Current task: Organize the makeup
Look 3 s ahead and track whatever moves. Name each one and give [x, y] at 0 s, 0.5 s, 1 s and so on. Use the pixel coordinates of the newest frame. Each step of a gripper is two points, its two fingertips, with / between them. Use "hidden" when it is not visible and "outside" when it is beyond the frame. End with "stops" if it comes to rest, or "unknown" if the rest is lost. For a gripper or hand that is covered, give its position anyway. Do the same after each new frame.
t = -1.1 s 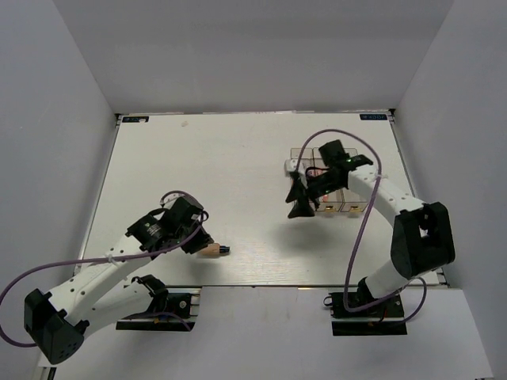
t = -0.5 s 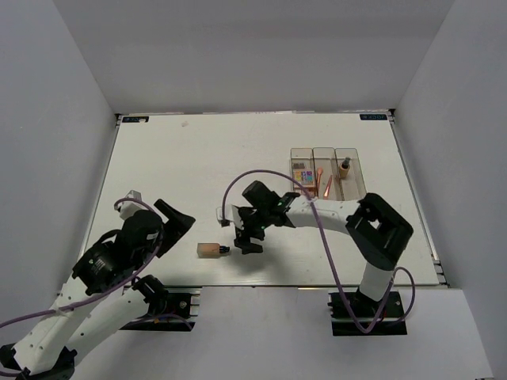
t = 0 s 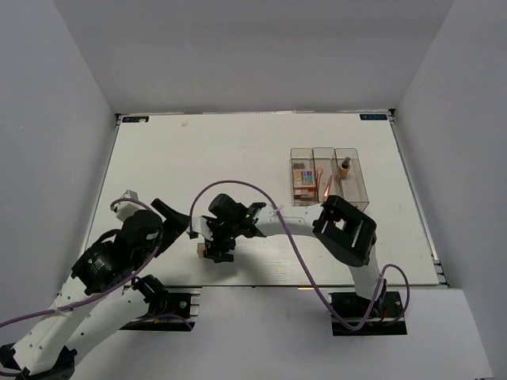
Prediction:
beige foundation bottle with black cap: [213, 250] [219, 243] [255, 181] hidden [349, 180] [350, 190] [351, 196]
robot's left gripper: [171, 234]/[189, 217] [167, 233]/[184, 216] [169, 225]/[187, 208] [188, 218]/[208, 204] [195, 215]/[215, 202] stops
robot's right gripper: [215, 261]/[212, 238] [217, 253]/[216, 243] [250, 190]/[253, 181] [329, 177]/[337, 172] [348, 186]/[357, 182] [348, 191]/[356, 189] [345, 188]/[360, 183]

